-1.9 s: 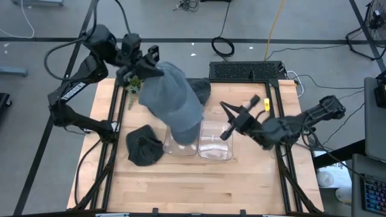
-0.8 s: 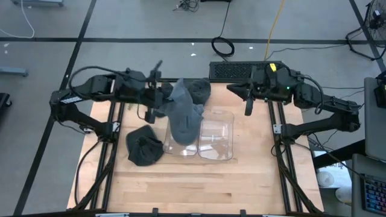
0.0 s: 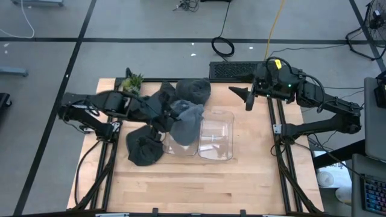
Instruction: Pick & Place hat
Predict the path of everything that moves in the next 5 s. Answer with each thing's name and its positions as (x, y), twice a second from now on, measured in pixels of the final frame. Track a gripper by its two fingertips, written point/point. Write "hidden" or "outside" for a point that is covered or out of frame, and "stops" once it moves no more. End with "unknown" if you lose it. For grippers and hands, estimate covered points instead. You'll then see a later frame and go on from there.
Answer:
blue-gray baseball cap: (183, 125) (184, 127) (183, 131) (183, 134) stops
robot's left gripper: (181, 116)/(181, 117) (183, 123)/(182, 124) (184, 133)/(184, 134) (184, 121)/(183, 125) (187, 114)/(184, 124) (178, 109)/(178, 121) (162, 104)/(165, 114) (146, 107)/(151, 115) (138, 121)/(142, 127) (134, 128)/(139, 136) (142, 144)/(147, 156)
robot's right gripper: (229, 86)/(233, 76) (229, 88)/(234, 77) (229, 88)/(234, 77) (229, 89)/(233, 78) (229, 92)/(232, 81) (229, 93)/(232, 82) (229, 93)/(232, 82) (229, 93)/(232, 82) (229, 93)/(232, 82) (229, 95)/(233, 83) (230, 97)/(233, 85)

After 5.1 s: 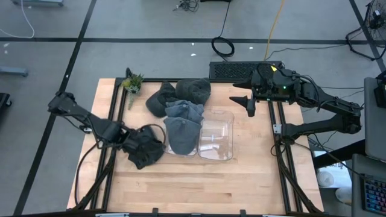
black baseball cap: (144, 145) (144, 145) (144, 145) (144, 146) (146, 152) (148, 162) (145, 163) (149, 151) (159, 130) (172, 105) (183, 94)
robot's left gripper: (142, 147)/(148, 158) (146, 152)/(151, 164) (151, 154)/(157, 166) (149, 157)/(155, 167) (154, 165)/(154, 166) (151, 170)/(151, 172) (148, 170)/(148, 171) (146, 154)/(146, 155) (147, 125)/(147, 126) (156, 98)/(156, 99) (172, 89)/(172, 91)
robot's right gripper: (230, 97)/(233, 85) (230, 97)/(233, 85) (230, 97)/(233, 85) (230, 98)/(232, 86) (229, 96)/(231, 83) (229, 96)/(231, 83) (229, 95)/(231, 81) (229, 92)/(231, 79) (229, 93)/(230, 81) (228, 92)/(230, 81) (221, 98)/(220, 88)

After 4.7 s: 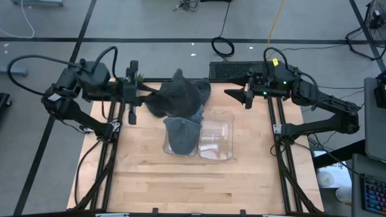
black baseball cap: (177, 96) (187, 93) (195, 91) (200, 93) (210, 91) (219, 89) (227, 95) (233, 104) (240, 99) (239, 102) (238, 105)
robot's left gripper: (163, 93)/(163, 95) (176, 85)/(176, 87) (191, 83)/(191, 85) (194, 77)/(194, 79) (193, 76)/(194, 78) (189, 69)/(192, 81) (189, 72)/(191, 82) (192, 77)/(194, 88) (205, 87)/(206, 100) (217, 93)/(217, 105) (222, 102)/(221, 112)
robot's right gripper: (225, 90)/(227, 80) (218, 97)/(218, 88) (218, 98)/(214, 90) (217, 105)/(214, 98) (215, 99)/(215, 99) (230, 99)/(230, 99) (238, 103)/(238, 103) (245, 112)/(245, 112) (247, 111)/(247, 111) (248, 115)/(248, 115) (246, 116)/(246, 116)

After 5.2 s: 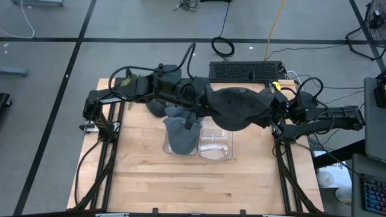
black baseball cap: (238, 107) (235, 107) (212, 108) (209, 110) (207, 109) (208, 108) (209, 107) (214, 108) (220, 108) (220, 112) (218, 117)
robot's left gripper: (222, 108)/(221, 114) (217, 114)/(217, 115) (195, 119)/(194, 119) (192, 120)/(192, 120) (191, 119)/(191, 120) (191, 117)/(191, 117) (192, 114)/(191, 116) (176, 87)/(176, 93) (145, 65)/(145, 72) (145, 70)/(145, 76) (144, 72)/(145, 79)
robot's right gripper: (246, 116)/(246, 116) (243, 113)/(241, 110) (251, 115)/(242, 106) (247, 101)/(241, 92) (227, 98)/(220, 89) (218, 100)/(214, 96) (218, 97)/(218, 96) (227, 92)/(227, 92) (223, 99)/(223, 98) (219, 104)/(219, 104) (216, 107)/(216, 107)

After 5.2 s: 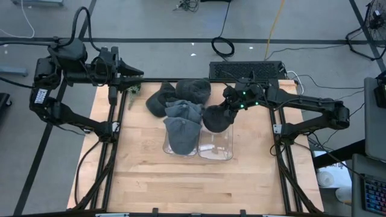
robot's left gripper: (144, 73)/(145, 80) (144, 74)/(144, 81) (144, 74)/(144, 81) (144, 72)/(145, 79) (144, 71)/(145, 78) (144, 71)/(145, 78) (144, 71)/(145, 78) (145, 71)/(146, 77) (152, 58)/(155, 66) (153, 46)/(163, 52) (146, 54)/(157, 55)
robot's right gripper: (214, 109)/(214, 109) (216, 112)/(217, 112) (216, 103)/(218, 99) (220, 119)/(221, 116) (212, 125)/(212, 125) (215, 117)/(215, 117) (218, 119)/(218, 119) (218, 109)/(219, 108) (221, 97)/(223, 91) (222, 92)/(225, 84) (223, 93)/(225, 85)

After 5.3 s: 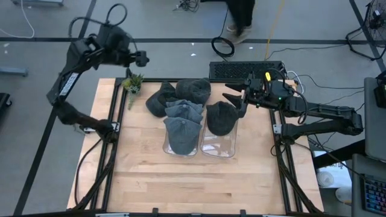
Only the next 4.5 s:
black baseball cap: (162, 100) (162, 100) (162, 100) (162, 100) (162, 100) (162, 100) (162, 100) (162, 99) (165, 94) (165, 81)
robot's left gripper: (136, 59)/(149, 59) (136, 81)/(146, 78) (137, 102)/(146, 97) (143, 112)/(151, 106) (144, 113)/(151, 106) (145, 110)/(150, 103) (150, 110)/(155, 103) (152, 110)/(156, 105) (157, 100)/(157, 100) (159, 88)/(159, 88)

